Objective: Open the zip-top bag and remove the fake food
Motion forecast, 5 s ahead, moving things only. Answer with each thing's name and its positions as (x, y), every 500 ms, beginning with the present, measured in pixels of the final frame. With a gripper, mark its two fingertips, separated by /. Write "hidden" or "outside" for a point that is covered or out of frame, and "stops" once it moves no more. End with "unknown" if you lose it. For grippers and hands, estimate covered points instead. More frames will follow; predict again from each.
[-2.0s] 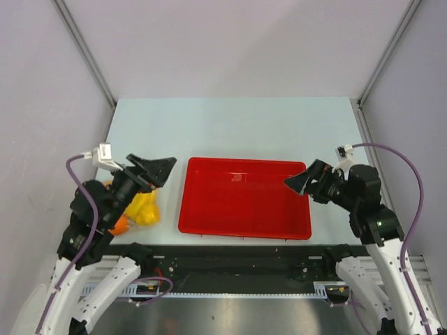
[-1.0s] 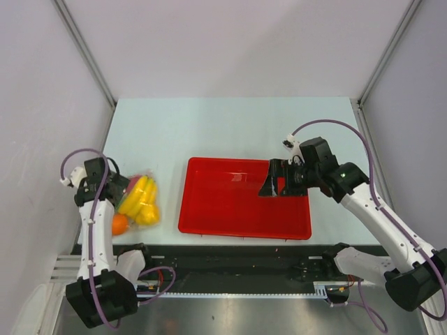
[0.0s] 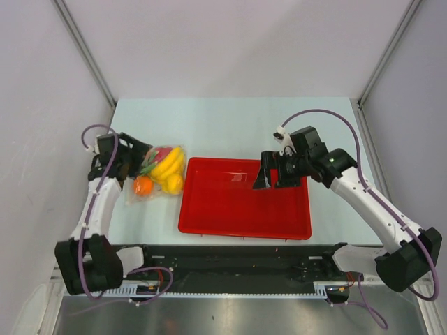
clear dotted zip-top bag: (156, 174) (156, 174) (156, 174) (155, 174) (152, 176) (145, 181) (143, 183) (144, 183) (143, 183) (143, 186) (146, 188)
dark purple fake plum: (138, 170) (138, 170) (138, 170) (138, 169) (136, 171) (134, 176) (134, 179) (135, 179) (133, 181) hidden hidden
yellow fake mango: (140, 156) (140, 156) (139, 157) (140, 156) (130, 160) (122, 169) (122, 170) (123, 170) (123, 169) hidden hidden
fake orange: (143, 186) (143, 186) (144, 187) (145, 186) (147, 188) (151, 190) (153, 195) (154, 197) (150, 199) stops
yellow fake banana bunch: (170, 168) (170, 168) (170, 168) (170, 169) (168, 174) (165, 180) (164, 182) (164, 182) (163, 182) stops
pink and green fake dragon fruit: (159, 158) (159, 158) (159, 158) (159, 158) (155, 163) (147, 172) (146, 176) (147, 177) (146, 177) (142, 179) (139, 182)
robot's left gripper: (141, 165)/(149, 146) (121, 178)/(127, 162) (128, 189)/(133, 175) (131, 176)/(131, 176) (132, 176)/(132, 176) (130, 182)/(130, 182) (129, 185)/(129, 185) (131, 185)/(131, 185) (131, 193)/(132, 180) (138, 199)/(140, 186) (143, 199)/(143, 195)
robot's right gripper: (254, 188)/(273, 187) (244, 192)/(262, 189) (242, 196)/(258, 193) (234, 203)/(251, 197) (190, 196)/(205, 177) (157, 208)/(162, 188) (150, 206)/(153, 190) (149, 215)/(151, 198) (145, 201)/(145, 201) (147, 198)/(147, 198) (145, 196)/(145, 196)

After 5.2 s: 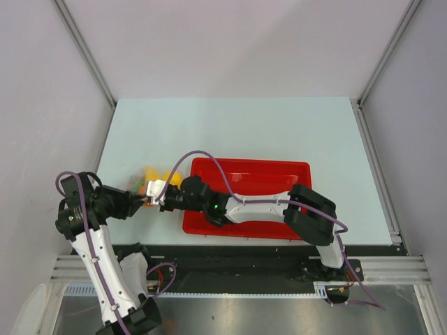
clear dotted zip-top bag: (147, 188) (146, 189) (144, 189) (144, 190) (144, 190) (143, 191) (142, 191) (141, 191) (146, 188) (156, 178) (162, 171)
dark purple fake plum: hidden hidden (133, 204) (133, 206) (132, 207) (131, 207) (130, 207) (130, 207) (136, 206) (144, 190) (148, 176)
yellow fake mango: hidden hidden (115, 206) (117, 209) (117, 210) (116, 210) (116, 210) (116, 211) (121, 211) (129, 196) (132, 183)
fake orange: (148, 195) (149, 195) (151, 195) (149, 195) (149, 196) (148, 196) hidden hidden (156, 188) (165, 175) (172, 162)
yellow fake banana bunch: (161, 179) (161, 179) (160, 179) (158, 179) (158, 179) (158, 178) (156, 178) (155, 178) (162, 174) (173, 171) (181, 169)
pink and green fake dragon fruit: (138, 184) (138, 185) (138, 188) (138, 190) (138, 190) (138, 191) (138, 191) (138, 192) (143, 191) (154, 183) (161, 178)
robot's left gripper: (143, 200)/(144, 196) (141, 199)/(141, 199) (133, 192)/(133, 192) (133, 192)/(133, 192) (133, 194)/(133, 194) (133, 193)/(133, 193) (133, 194)/(133, 194) (133, 194)/(133, 194) (132, 195)/(132, 195) (114, 198)/(114, 198) (130, 173)/(136, 162)
robot's right gripper: (145, 195)/(145, 195) (145, 195)/(145, 195) (147, 193)/(147, 193) (146, 200)/(146, 191) (136, 197)/(136, 195) (139, 201)/(139, 196) (137, 203)/(138, 199) (138, 197)/(138, 197) (143, 193)/(143, 193) (159, 156)/(159, 156) (156, 161)/(156, 161)

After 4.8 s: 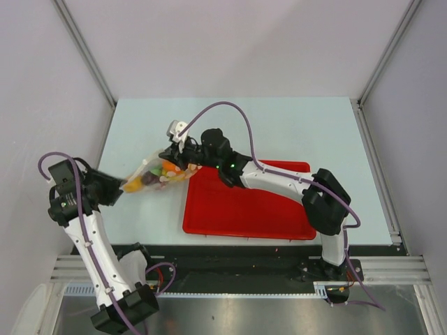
clear dotted zip-top bag: (161, 172) (163, 169) (161, 168) (164, 162) (167, 156) (168, 155) (168, 158) (168, 158) (168, 158) (168, 158) (158, 166)
dark purple fake plum: (149, 179) (147, 173) (144, 172) (147, 163) (153, 158) (155, 157) (154, 162) (154, 162) (155, 162) (155, 163) (146, 171)
yellow fake mango: (133, 185) (132, 181) (130, 179) (133, 170) (138, 165) (140, 164) (140, 169) (140, 170) (141, 170) (141, 172) (133, 183)
fake orange: (172, 165) (171, 160) (169, 159) (173, 150) (179, 146) (182, 145) (179, 147) (179, 147) (180, 147) (180, 147) (168, 150)
yellow fake banana bunch: (179, 170) (184, 168) (184, 169) (187, 162) (190, 157) (191, 156) (190, 156) (190, 156) (190, 156) (190, 156) (181, 164)
pink and green fake dragon fruit: (161, 177) (161, 179) (159, 181) (162, 173) (165, 167) (166, 165) (166, 169) (166, 170) (166, 170) (166, 170) (159, 180)
robot's left gripper: (122, 189)/(124, 181) (133, 166)/(139, 157) (125, 142)/(133, 134) (133, 136)/(148, 133) (147, 136)/(160, 140) (148, 136)/(156, 141) (149, 135)/(158, 140) (152, 138)/(159, 143) (155, 145)/(157, 146) (154, 146)/(156, 147) (142, 150)/(142, 150)
robot's right gripper: (159, 155)/(159, 155) (154, 150)/(154, 150) (150, 149)/(150, 149) (154, 136)/(154, 136) (166, 131)/(166, 131) (169, 133)/(169, 133) (166, 138)/(166, 138) (166, 138)/(166, 138) (167, 137)/(167, 137) (167, 137)/(167, 137) (154, 134)/(154, 134)

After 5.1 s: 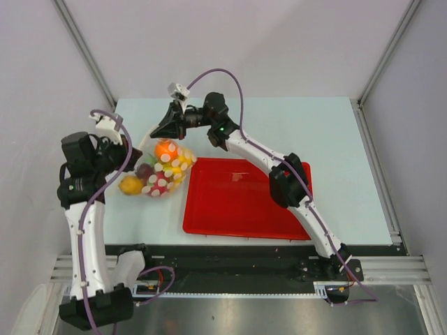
clear dotted zip-top bag: (156, 167) (160, 174) (167, 176) (168, 175) stops
dark purple fake plum: (145, 172) (153, 177) (160, 176) (163, 174) (164, 174) (164, 174) (164, 173) (164, 174) (169, 175) (170, 178) (171, 178)
yellow fake mango: (131, 185) (145, 191) (157, 190) (160, 188) (163, 188) (164, 188) (166, 189) (167, 191) (172, 193) (175, 195) (176, 195)
yellow fake banana bunch: (180, 165) (173, 177) (178, 179) (178, 179) (178, 179) (178, 180) (177, 182) (175, 185) (167, 190) (162, 192) (161, 192)
pink and green fake dragon fruit: (159, 181) (161, 193) (170, 196) (172, 197) (172, 197) (172, 197) (172, 198) (171, 197) (168, 192) stops
robot's left gripper: (140, 152)/(140, 152) (141, 178)/(141, 178) (148, 196)/(148, 196) (158, 195)/(158, 195) (163, 193)/(163, 193) (162, 194)/(164, 194) (142, 176)/(153, 166) (155, 164)/(158, 161) (155, 158)/(155, 158) (161, 163)/(161, 163) (161, 162)/(161, 162)
robot's right gripper: (151, 135)/(151, 135) (152, 142)/(152, 142) (155, 141)/(155, 141) (162, 143)/(173, 136) (172, 144)/(190, 145) (169, 164)/(171, 164) (176, 168)/(176, 168) (176, 169)/(176, 169) (180, 171)/(186, 169) (176, 166)/(181, 164) (171, 175)/(176, 173)

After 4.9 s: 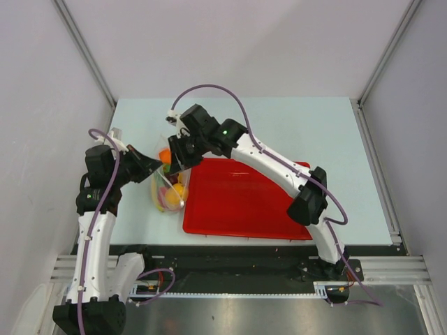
clear dotted zip-top bag: (170, 177) (171, 177) (170, 178) (168, 179) (166, 181) (169, 181) (170, 183) (173, 186) (169, 191) (160, 199) (155, 203)
dark purple fake plum: (171, 178) (172, 177) (191, 173) (221, 173) (245, 199) (254, 206) stops
yellow fake mango: (176, 195) (177, 195) (176, 196) (175, 196) (178, 192) (181, 195) (182, 199) (181, 205) (173, 212) (165, 219) (157, 223)
fake orange: (167, 157) (167, 157) (165, 157) (162, 160) (156, 162) (164, 163) (167, 164) (171, 166) (166, 170) (161, 179) (161, 182)
yellow fake banana bunch: (161, 192) (160, 193) (159, 194) (157, 195) (152, 199) (154, 198) (155, 198) (156, 198) (154, 201) (146, 209) (142, 211)
pink and green fake dragon fruit: (166, 191) (167, 192) (166, 192) (166, 193) (166, 196) (168, 198) (169, 199) (168, 198) (162, 202) (154, 209) (150, 211)
robot's left gripper: (161, 162)/(161, 162) (161, 162)/(161, 162) (160, 163)/(160, 163) (156, 165)/(156, 165) (149, 170)/(149, 170) (157, 171)/(157, 171) (159, 174)/(159, 174) (160, 175)/(160, 175) (157, 178)/(157, 178) (144, 179)/(144, 179) (148, 184)/(148, 184)
robot's right gripper: (171, 173)/(176, 171) (166, 180)/(177, 176) (166, 172)/(174, 169) (227, 179)/(236, 176) (243, 202)/(253, 198) (218, 179)/(231, 174) (171, 181)/(178, 176) (182, 202)/(194, 192) (173, 214)/(184, 200) (164, 215)/(170, 205) (164, 218)/(168, 211)

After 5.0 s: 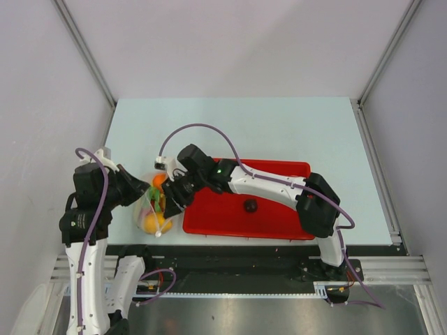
clear dotted zip-top bag: (155, 203) (161, 202) (162, 203) (162, 203) (163, 202) (175, 189) (177, 187) (157, 198) (155, 204) (161, 205) (165, 206)
red tray: (249, 198) (249, 198) (249, 198) (249, 198) (249, 198) (251, 198) (262, 197) stops
dark purple fake plum: (251, 206) (251, 206) (251, 206) (251, 206) (251, 206) (251, 205) (264, 205) stops
yellow fake mango: (157, 223) (165, 219) (164, 224) (164, 223) (163, 223) (173, 200) (168, 192) (187, 178) (218, 176) (232, 192) (242, 204)
fake orange: (161, 182) (158, 179) (161, 183) (161, 183) (161, 183) (165, 170) (165, 166) (147, 179) (146, 185) (155, 185) (161, 185)
yellow fake banana bunch: (142, 211) (140, 214) (142, 212) (142, 212) (142, 212) hidden hidden (130, 224) (134, 223) (138, 223) (140, 223)
pink and green fake dragon fruit: (150, 211) (152, 214) (152, 214) (152, 215) (153, 216) (169, 204) (184, 202) (162, 214) (152, 223) (155, 223) (158, 223)
robot's left gripper: (148, 184)/(148, 184) (149, 183)/(149, 183) (150, 183)/(150, 183) (151, 184)/(151, 184) (151, 185)/(151, 185) (151, 185)/(151, 185) (151, 185)/(151, 185) (136, 188)/(136, 188) (145, 189)/(145, 189) (154, 185)/(154, 185) (157, 185)/(157, 185)
robot's right gripper: (164, 217)/(169, 211) (155, 211)/(160, 203) (160, 229)/(164, 215) (162, 229)/(165, 217) (162, 223)/(167, 213) (166, 200)/(176, 193) (165, 189)/(175, 187) (149, 180)/(157, 178) (224, 179)/(237, 176) (230, 194)/(251, 187) (183, 184)/(195, 178)

